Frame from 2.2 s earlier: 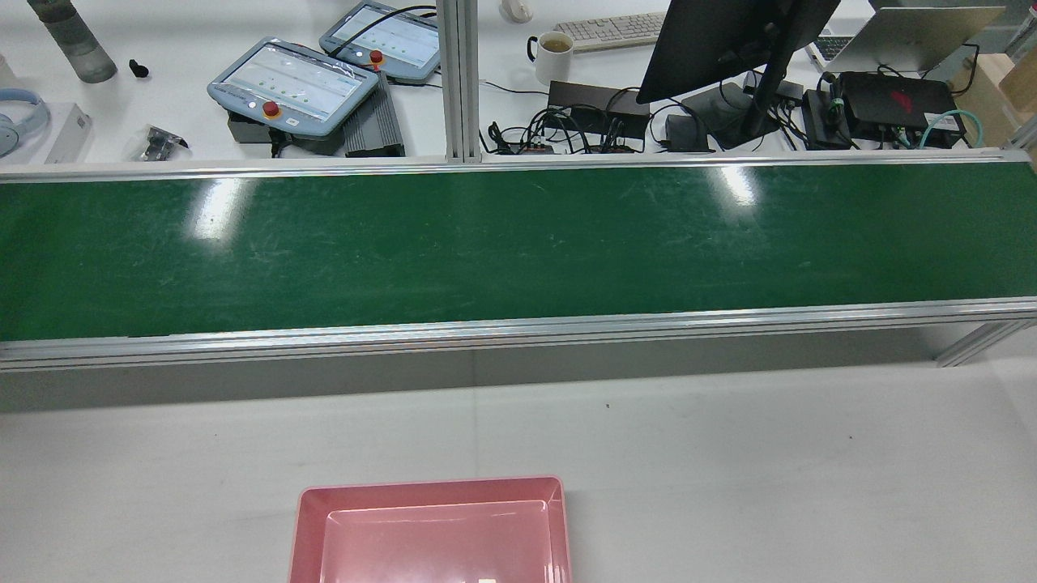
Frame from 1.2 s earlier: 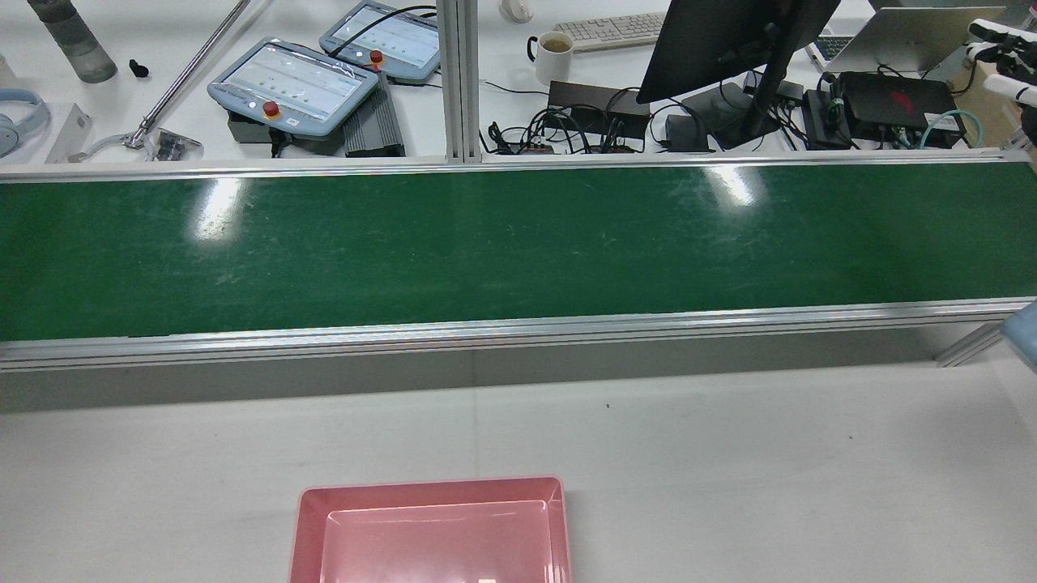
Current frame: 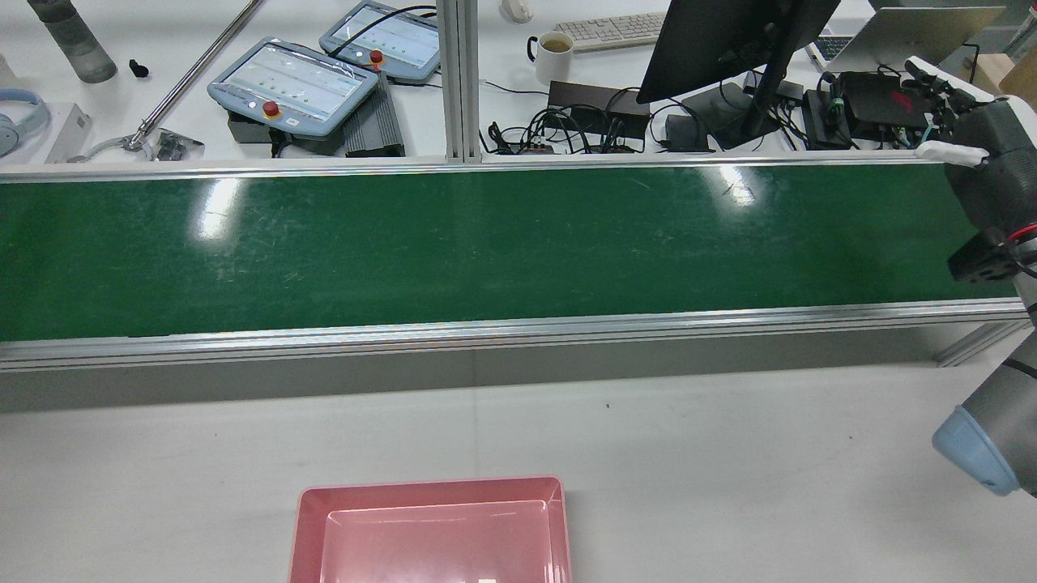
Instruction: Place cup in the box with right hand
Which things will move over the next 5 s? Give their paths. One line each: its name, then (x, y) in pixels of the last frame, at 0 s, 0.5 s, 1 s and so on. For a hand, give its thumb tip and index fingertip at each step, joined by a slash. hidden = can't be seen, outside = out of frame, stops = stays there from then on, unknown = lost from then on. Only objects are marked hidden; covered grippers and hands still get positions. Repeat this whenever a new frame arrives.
light blue plastic cup: hidden hidden hidden hidden (3, 229) (9, 216) (23, 210) (46, 207) (70, 206) (98, 205) (127, 204)
five-fingered robot hand: (915, 152)/(906, 63) (925, 156)/(911, 73) (941, 155)/(920, 74) (964, 145)/(945, 53) (992, 140)/(968, 45) (970, 125)/(948, 36) (940, 79)/(946, 18) (875, 84)/(880, 34) (806, 99)/(815, 40) (823, 130)/(815, 55) (825, 155)/(809, 73)

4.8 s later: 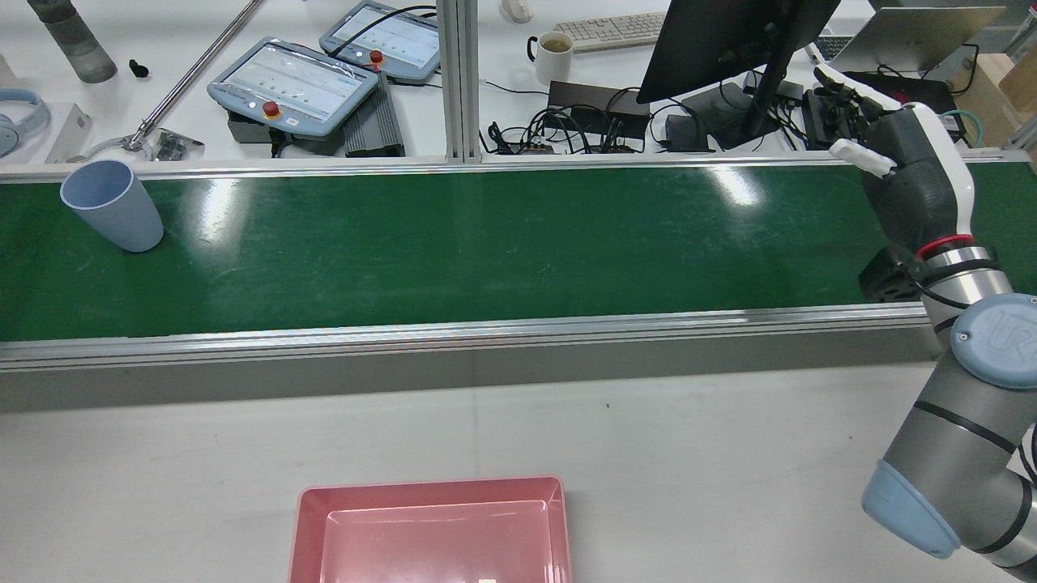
light blue plastic cup: (113, 204) (143, 204) (175, 202) (203, 202) (233, 201) (263, 200) (292, 199) (321, 198) (349, 197) (378, 196) (407, 196)
five-fingered robot hand: (830, 149)/(813, 71) (819, 163)/(805, 75) (813, 172)/(801, 83) (808, 171)/(795, 86) (787, 163)/(768, 91) (767, 154)/(742, 96) (752, 157)/(726, 104) (745, 176)/(726, 117) (739, 189)/(725, 126) (734, 188)/(720, 125) (730, 188)/(718, 125)

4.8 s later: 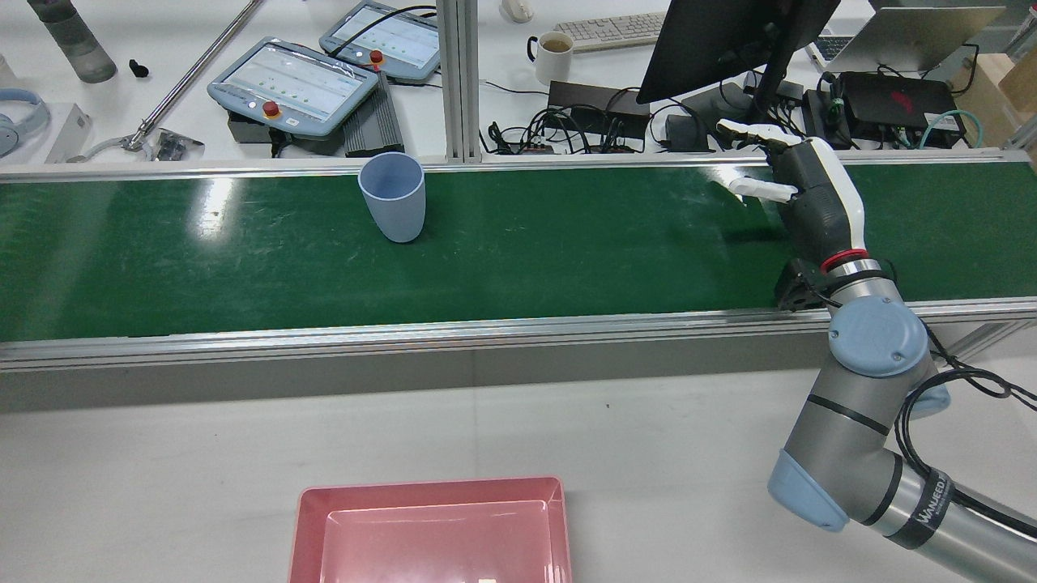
light blue plastic cup: (394, 196) (423, 195) (452, 195) (481, 194) (508, 193) (536, 192) (562, 191) (590, 191) (615, 190) (640, 189) (664, 188)
five-fingered robot hand: (731, 188)/(718, 125) (730, 189)/(718, 125) (729, 191)/(719, 125) (723, 193)/(717, 126) (715, 195)/(714, 127) (711, 198)/(711, 128) (710, 201)/(708, 129) (710, 201)/(708, 130) (710, 201)/(708, 130) (704, 201)/(702, 131) (699, 198)/(700, 131)

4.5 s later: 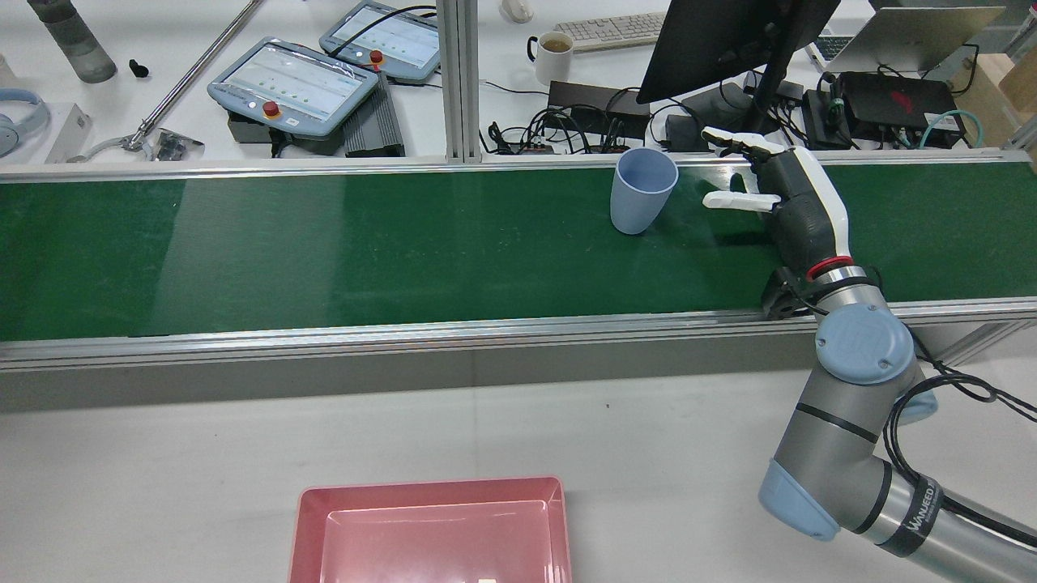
light blue plastic cup: (642, 189) (666, 188) (691, 186) (715, 185) (720, 191) (725, 152) (682, 174) (573, 293) (470, 436) (365, 552) (355, 580)
five-fingered robot hand: (703, 201)/(702, 131) (698, 198)/(700, 131) (694, 194)/(698, 130) (689, 191)/(697, 130) (684, 185)/(687, 140) (686, 146)/(678, 91) (645, 172)/(631, 122) (541, 306)/(529, 275) (454, 457)/(432, 409) (419, 514)/(363, 440) (436, 552)/(369, 440)

